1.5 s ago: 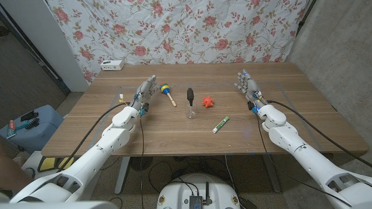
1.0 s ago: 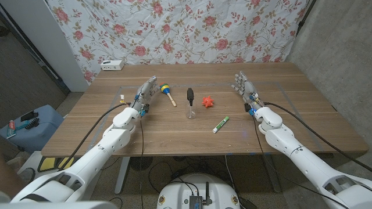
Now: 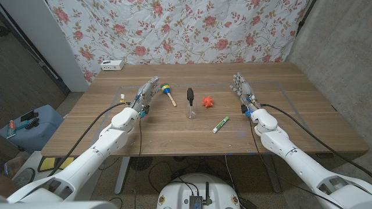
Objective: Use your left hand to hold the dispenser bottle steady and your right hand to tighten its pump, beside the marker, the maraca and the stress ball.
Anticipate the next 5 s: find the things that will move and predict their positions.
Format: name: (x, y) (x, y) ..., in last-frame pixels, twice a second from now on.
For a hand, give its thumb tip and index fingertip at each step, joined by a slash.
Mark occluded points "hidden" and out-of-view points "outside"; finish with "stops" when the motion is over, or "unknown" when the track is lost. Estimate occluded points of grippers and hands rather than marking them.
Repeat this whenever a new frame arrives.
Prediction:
left hand: (158, 78)/(156, 77) (161, 80)/(159, 78) (164, 83)/(162, 80) (167, 86)/(165, 82) (171, 91)/(168, 84) (174, 95)/(171, 86) (177, 99)/(174, 88) (179, 103)/(177, 89) (182, 106)/(180, 91) (185, 110)/(184, 93) (188, 112)/(186, 95)
right hand: (230, 87)/(238, 73) (231, 87)/(239, 74) (231, 87)/(239, 75) (232, 88)/(239, 75) (233, 88)/(239, 75) (233, 89)/(239, 76) (234, 89)/(239, 76) (234, 90)/(239, 77) (234, 91)/(239, 79) stops

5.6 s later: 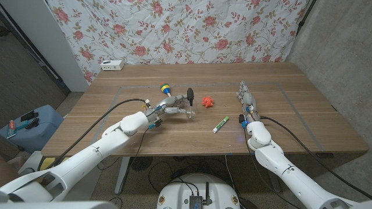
clear spray bottle with black pump: (191, 105) (191, 105) (191, 105) (191, 105) (191, 104) (191, 103) (192, 102) (192, 100) (192, 98) (193, 96) (197, 94)
left hand: (191, 113)/(189, 96) (192, 113)/(191, 98) (193, 112)/(193, 99) (195, 112)/(195, 101) (195, 112)/(197, 103) (196, 112)/(198, 103) (197, 111)/(197, 102) (197, 109)/(197, 99) (198, 107)/(197, 97) (199, 105)/(198, 95) (203, 103)/(202, 93)

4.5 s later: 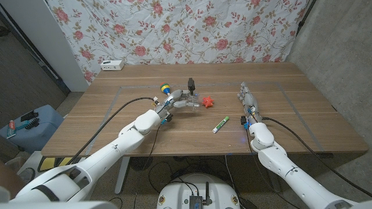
clear spray bottle with black pump: (193, 96) (197, 94) (201, 91) (203, 90) (205, 90) (206, 90) (207, 89) stops
left hand: (199, 105)/(198, 95) (203, 103)/(202, 93) (207, 101)/(206, 91) (208, 100)/(208, 91) (210, 100)/(210, 91) (211, 100)/(211, 91) stops
right hand: (238, 95)/(243, 82) (237, 92)/(241, 79) (236, 89)/(239, 77) (236, 85)/(236, 73) (234, 79)/(233, 71) (228, 73)/(231, 67) (224, 72)/(228, 64) (221, 73)/(226, 62) (220, 75)/(224, 61) (221, 78)/(221, 62) (221, 80)/(218, 62)

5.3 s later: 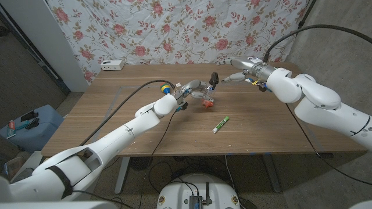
right hand: (221, 81)/(217, 64) (223, 83)/(216, 67) (224, 84)/(215, 70) (224, 85)/(214, 72) (224, 86)/(214, 74) (224, 86)/(215, 75) (224, 85)/(216, 76) (223, 85)/(218, 76) (223, 84)/(220, 77) (222, 83)/(222, 78) (220, 83)/(223, 78)

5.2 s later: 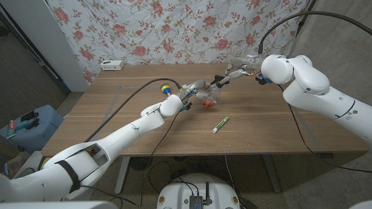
right hand: (220, 82)/(224, 78) (219, 81)/(226, 76) (217, 80)/(227, 74) (218, 77)/(228, 72) (218, 76)/(229, 72) (219, 77)/(230, 72) (219, 77)/(231, 71) (221, 75)/(232, 69) (222, 75)/(231, 67) (223, 75)/(230, 65) (222, 75)/(228, 64)

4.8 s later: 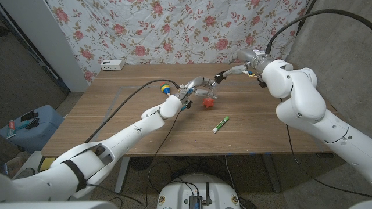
robot's right hand: (224, 68) (223, 68) (222, 71) (223, 73) (224, 74) stops

